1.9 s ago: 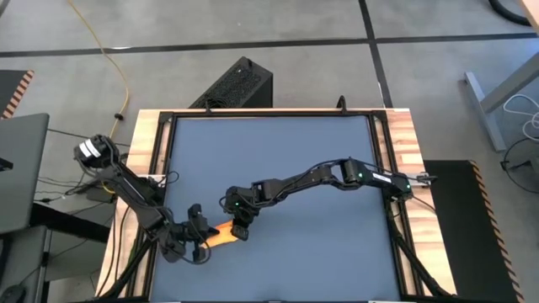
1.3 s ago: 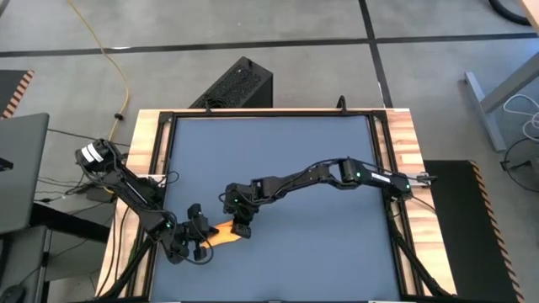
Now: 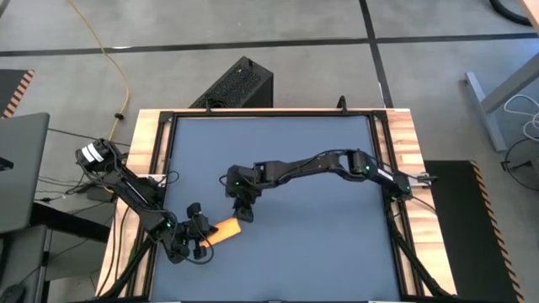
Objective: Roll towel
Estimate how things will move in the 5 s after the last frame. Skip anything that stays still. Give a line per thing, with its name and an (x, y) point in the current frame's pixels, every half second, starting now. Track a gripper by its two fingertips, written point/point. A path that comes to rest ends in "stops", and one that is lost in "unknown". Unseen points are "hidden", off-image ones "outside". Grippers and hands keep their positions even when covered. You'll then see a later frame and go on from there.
orange towel: (220, 232) (220, 232) (219, 232) (217, 231) (217, 231) (217, 230) (217, 229) (217, 228) (210, 215) (199, 206) (190, 202)
robot's left gripper: (217, 231)/(217, 231) (216, 229)/(216, 229) (215, 226)/(215, 226) (216, 228)/(216, 228) (224, 232)/(222, 241) (220, 231)/(220, 241) (214, 224)/(215, 234) (211, 228)/(212, 229) (206, 215)/(207, 216) (203, 204)/(204, 205) (181, 199)/(182, 199)
robot's right gripper: (235, 220)/(236, 211) (225, 239)/(223, 230) (222, 233)/(222, 225) (222, 232)/(222, 224) (222, 232)/(221, 225) (222, 232)/(221, 225) (222, 232)/(221, 225) (231, 231)/(230, 224) (265, 230)/(264, 221) (282, 238)/(280, 229) (281, 237)/(280, 228)

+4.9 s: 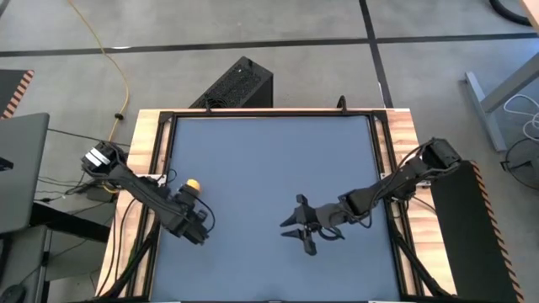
orange towel: (190, 200) (191, 208) (197, 205) (198, 205) (202, 205) (203, 206) (202, 207) (203, 211) stops
robot's left gripper: (182, 197)/(183, 197) (194, 208)/(196, 209) (195, 200)/(201, 207) (193, 199)/(199, 206) (191, 201)/(197, 209) (192, 206)/(197, 214) (190, 214)/(195, 220) (199, 223)/(205, 229) (196, 225)/(201, 231) (187, 221)/(191, 227) (197, 211)/(200, 218)
robot's right gripper: (281, 236)/(280, 227) (285, 246)/(284, 236) (291, 254)/(289, 245) (287, 248)/(286, 239) (281, 236)/(281, 227) (246, 229)/(246, 221) (209, 203)/(211, 196) (202, 197)/(204, 191) (209, 197)/(211, 192) stops

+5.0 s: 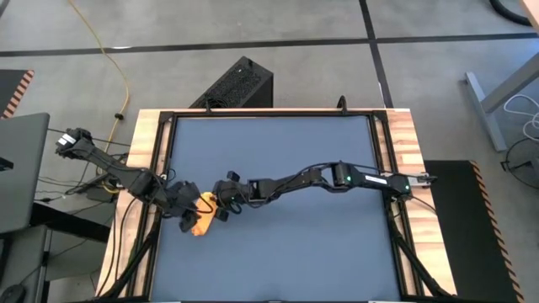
orange towel: (204, 214) (205, 213) (205, 212) (205, 210) (205, 212) (204, 213) (204, 218) (204, 222) (198, 238) (189, 257) (188, 257)
robot's left gripper: (197, 211)/(200, 218) (203, 216)/(205, 225) (203, 215)/(205, 223) (202, 213)/(207, 220) (204, 207)/(208, 214) (218, 180)/(222, 190) (222, 184)/(224, 192) (204, 204)/(205, 214) (196, 231)/(197, 241) (189, 252)/(189, 262) (194, 235)/(193, 246)
robot's right gripper: (212, 197)/(214, 192) (212, 197)/(214, 191) (217, 199)/(219, 193) (236, 204)/(236, 197) (261, 202)/(260, 195) (290, 195)/(290, 187) (299, 188)/(300, 181) (299, 187)/(300, 180) (299, 187)/(300, 180) (297, 191)/(298, 184) (297, 185)/(298, 179)

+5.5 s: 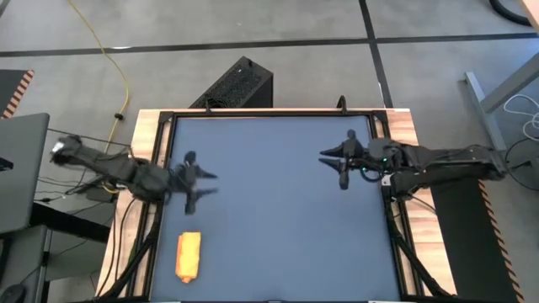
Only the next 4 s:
robot's left gripper: (220, 182)/(220, 194) (206, 168)/(206, 177) (211, 173)/(211, 183) stops

